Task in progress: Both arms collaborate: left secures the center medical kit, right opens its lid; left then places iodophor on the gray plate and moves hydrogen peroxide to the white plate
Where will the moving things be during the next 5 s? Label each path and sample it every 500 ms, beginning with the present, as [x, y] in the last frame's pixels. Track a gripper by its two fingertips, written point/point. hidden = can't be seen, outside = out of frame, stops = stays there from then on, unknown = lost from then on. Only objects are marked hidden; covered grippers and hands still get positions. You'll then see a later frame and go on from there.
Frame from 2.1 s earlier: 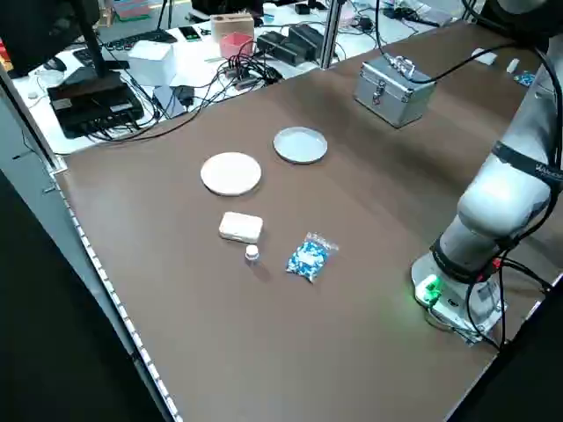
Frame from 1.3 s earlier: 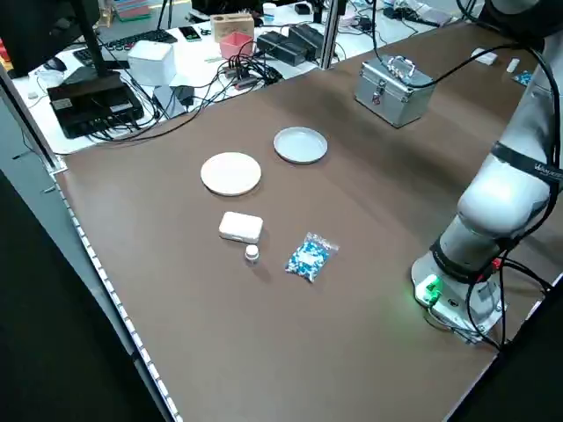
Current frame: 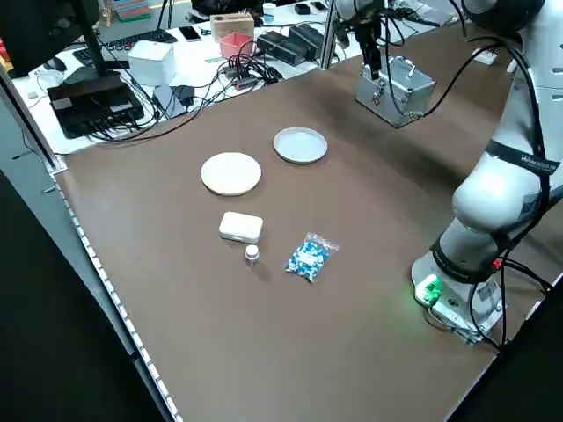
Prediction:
left gripper: [369, 75]/[376, 79] [363, 86]/[378, 100] [357, 91]/[376, 105] [356, 93]/[377, 105] [362, 92]/[382, 103] [367, 91]/[387, 101] [371, 92]/[387, 100] [374, 95]/[384, 100] stops

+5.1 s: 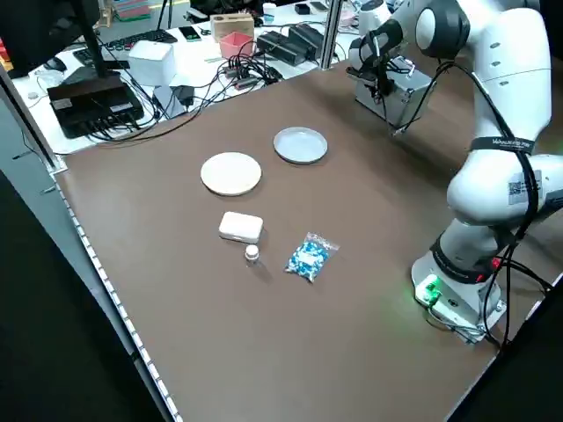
right gripper: [411, 37]/[425, 42] [406, 45]/[418, 50] [400, 54]/[412, 58] [399, 58]/[410, 63] [400, 60]/[409, 65] [401, 61]/[408, 66] [403, 60]/[410, 64] [404, 58]/[411, 63] [406, 56]/[413, 61] [412, 51]/[419, 56] [418, 48]/[425, 53]

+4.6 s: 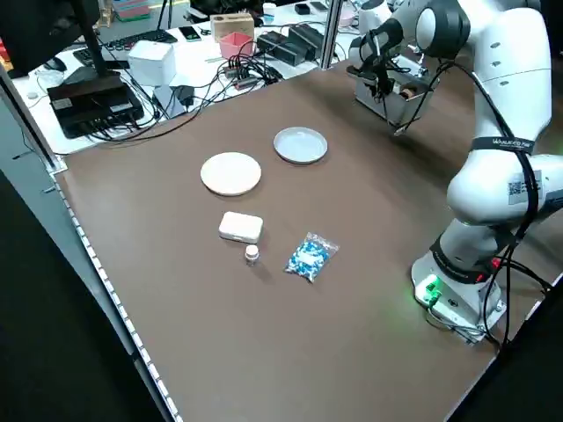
left gripper: [375, 96]/[383, 100] [375, 96]/[383, 100] [375, 96]/[383, 100] [375, 96]/[383, 100] [374, 95]/[384, 100] [374, 95]/[384, 99] [369, 88]/[384, 93] [364, 79]/[383, 84] [358, 56]/[378, 66] [373, 56]/[392, 64] [391, 59]/[410, 64]
right gripper: [413, 50]/[420, 55] [420, 48]/[427, 52] [426, 46]/[433, 50] [431, 47]/[438, 51] [431, 45]/[441, 51] [432, 43]/[445, 50] [437, 34]/[450, 41] [442, 26]/[455, 33] outside outside outside

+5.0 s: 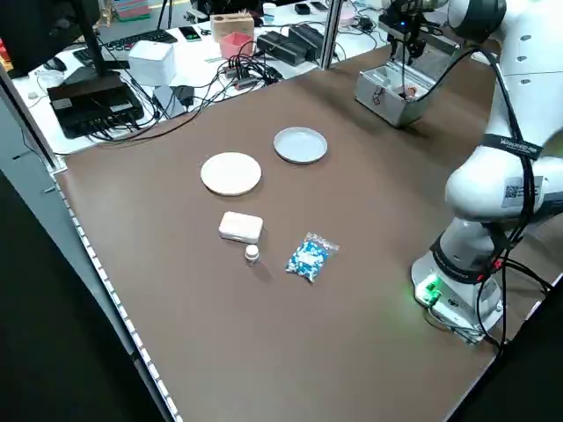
left gripper: [391, 59]/[410, 64] [400, 67]/[415, 75] [405, 74]/[418, 82] [406, 77]/[419, 86] [408, 81]/[420, 90] [408, 83]/[420, 92] [408, 86]/[419, 94] [408, 88]/[418, 96] [408, 90]/[416, 97] [409, 88]/[416, 94] [411, 84]/[418, 90]

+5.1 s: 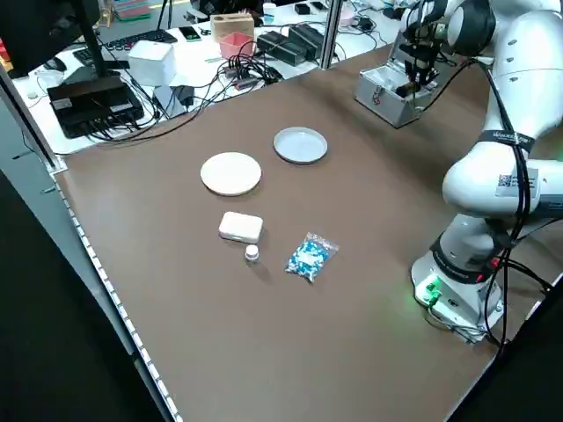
brown iodophor bottle with orange cap: [408, 89] [380, 77] [352, 66] [327, 56] [316, 55] [310, 64] [305, 74] [300, 84] [302, 104] [304, 124] [305, 134]
left gripper: [411, 84]/[418, 90] [383, 71]/[390, 77] [355, 58]/[362, 65] [330, 48]/[337, 55] [318, 48]/[325, 55] [313, 56]/[320, 62] [308, 64]/[315, 71] [303, 72]/[311, 79] [303, 93]/[311, 99] [303, 114]/[311, 120] [304, 119]/[313, 126]

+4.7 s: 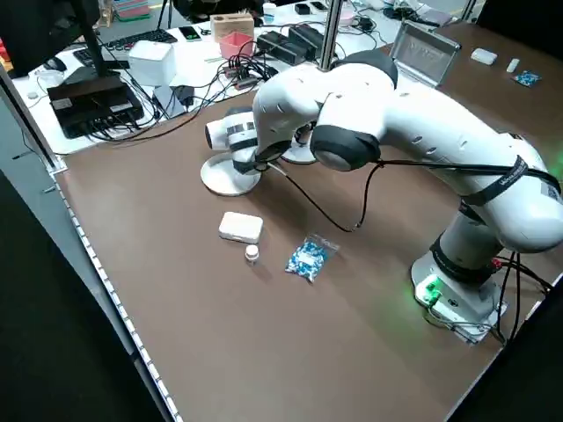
left gripper: [304, 124]/[311, 130] [305, 115]/[314, 122] [306, 106]/[317, 113] [318, 92]/[330, 100] [352, 69]/[363, 78] [363, 72]/[374, 76] [374, 76]/[384, 73] [385, 80]/[394, 70] [389, 79]/[399, 71] [389, 80]/[400, 73] [386, 83]/[398, 77]

